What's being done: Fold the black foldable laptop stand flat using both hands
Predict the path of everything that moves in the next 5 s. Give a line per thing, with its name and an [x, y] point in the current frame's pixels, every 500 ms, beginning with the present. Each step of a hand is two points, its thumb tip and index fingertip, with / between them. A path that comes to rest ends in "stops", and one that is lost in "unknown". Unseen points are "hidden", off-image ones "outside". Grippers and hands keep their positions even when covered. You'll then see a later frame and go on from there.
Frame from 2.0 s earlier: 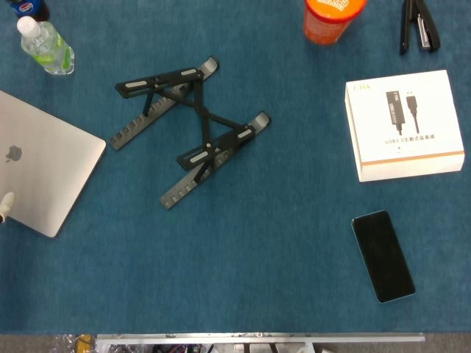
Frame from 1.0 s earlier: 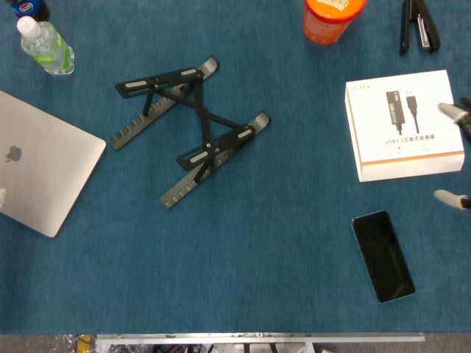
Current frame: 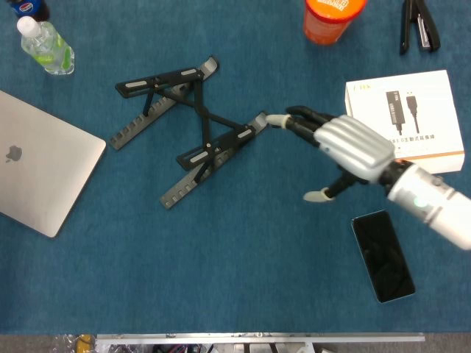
black foldable laptop stand: [191, 126] [191, 126] [191, 126] [192, 131] [202, 155] [216, 172] [217, 174] [217, 173] [217, 170] [217, 165] [218, 161]
left robot hand: outside outside outside outside outside outside outside outside [8, 193]/[4, 127] [34, 209]/[36, 143] [84, 232]/[101, 169]
right robot hand: [305, 197]/[266, 118] [255, 185]/[209, 114] [222, 189]/[172, 124] [225, 213]/[170, 153] [263, 229]/[205, 171] [287, 232]/[231, 171] [281, 219]/[229, 159] [274, 191]/[224, 134] [262, 156]/[219, 96] [265, 123]/[229, 58] [275, 106]/[244, 38]

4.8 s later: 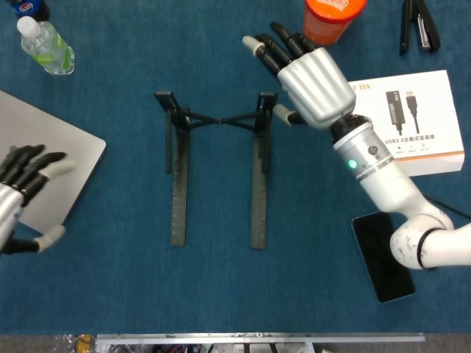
left robot hand: [63, 229]/[75, 163] [115, 236]/[140, 177] [154, 239]/[187, 184] [165, 231]/[197, 178] [170, 221]/[200, 169] [173, 214]/[203, 164] [180, 207]/[208, 158] [189, 200]/[217, 152] [185, 201]/[212, 157] [177, 205]/[197, 176] [196, 187]/[215, 158]
right robot hand: [274, 107]/[244, 39] [276, 104]/[245, 35] [279, 102]/[250, 32] [286, 106]/[258, 31] [289, 119]/[262, 38] [273, 119]/[244, 40] [261, 115]/[232, 36] stops

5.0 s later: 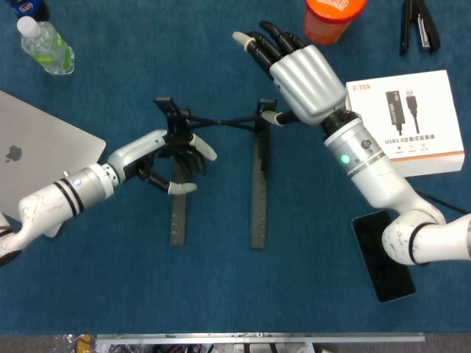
left robot hand: [196, 187]/[215, 158] [195, 173]/[212, 146] [187, 171]/[201, 149] [189, 160]/[202, 139] [185, 171]/[197, 150] [193, 189]/[208, 169] [200, 202]/[218, 181] [196, 199]/[213, 175] [190, 187]/[205, 164] [196, 179]/[210, 157] [185, 172]/[199, 149]
right robot hand: [262, 114]/[233, 34] [262, 115]/[232, 35] [259, 117]/[229, 40] [260, 118]/[230, 40] [268, 119]/[237, 43] [270, 110]/[242, 32] [272, 110]/[245, 31] [280, 128]/[256, 44] [295, 161]/[273, 68] [307, 200]/[280, 111] [307, 212]/[278, 132]

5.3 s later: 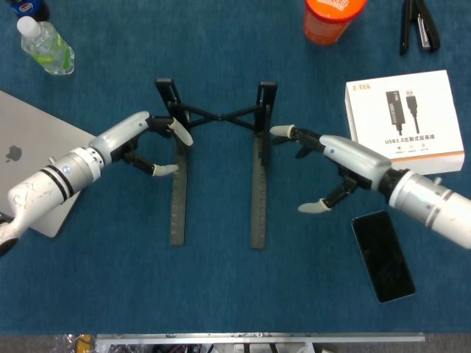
black foldable laptop stand: [219, 156] [219, 156] [219, 156] [219, 155] [219, 155] [219, 155] [219, 155] [218, 161] [218, 173] [218, 178] [218, 178]
left robot hand: [177, 168]/[191, 144] [169, 164]/[180, 140] [163, 164]/[175, 140] [158, 164]/[171, 139] [152, 160]/[164, 136] [145, 158]/[156, 133] [135, 155]/[146, 129] [115, 146]/[124, 120] [97, 136]/[103, 110] [96, 139]/[103, 108] [101, 153]/[118, 107]
right robot hand: [299, 209]/[270, 130] [280, 207]/[253, 132] [272, 190]/[249, 118] [272, 186]/[251, 113] [289, 186]/[262, 104] [305, 164]/[283, 74] [298, 143]/[282, 52] [277, 156]/[256, 69] [277, 197]/[245, 116] [292, 209]/[254, 134] [297, 197]/[252, 134]

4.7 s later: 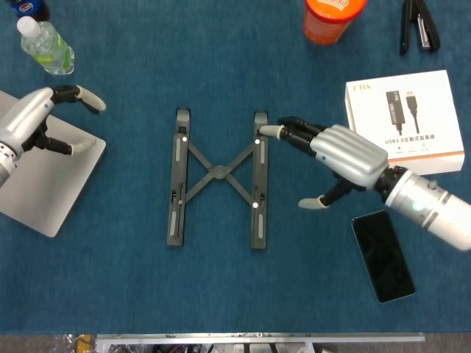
left robot hand: [96, 141]/[105, 109] [104, 160]/[128, 105] [124, 170]/[155, 114] [143, 175]/[177, 122] [151, 175]/[183, 123] [155, 175]/[186, 123] [157, 177]/[188, 124] [160, 179]/[191, 126] stops
right robot hand: [299, 204]/[260, 130] [296, 193]/[246, 137] [295, 187]/[241, 142] [287, 188]/[236, 147] [280, 189]/[229, 149] [274, 190]/[223, 151] [270, 190]/[220, 151] [264, 188]/[215, 151] [259, 187]/[209, 149] [258, 187]/[208, 149] [255, 186]/[205, 148]

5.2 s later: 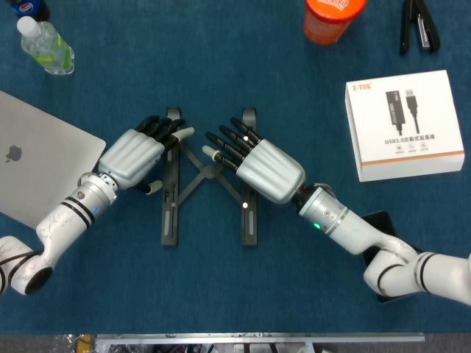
black foldable laptop stand: [210, 176] [208, 178] [205, 179] [200, 181] [200, 181] [200, 181] [200, 181] [200, 181] [200, 181] [198, 181] [196, 182]
left robot hand: [161, 183]/[194, 130] [167, 187]/[198, 134] [171, 189]/[199, 137] [170, 191]/[198, 138] [141, 174]/[168, 116] [88, 157]/[105, 85] [49, 156]/[47, 83] [35, 157]/[28, 84] [32, 160]/[22, 87] stops
right robot hand: [253, 185]/[203, 148] [245, 185]/[193, 147] [236, 183]/[185, 144] [227, 183]/[174, 144] [231, 185]/[177, 142] [238, 195]/[176, 151] [249, 199]/[179, 173] [233, 201]/[160, 189] [231, 204]/[160, 194] [228, 205]/[159, 196] [226, 208]/[156, 196]

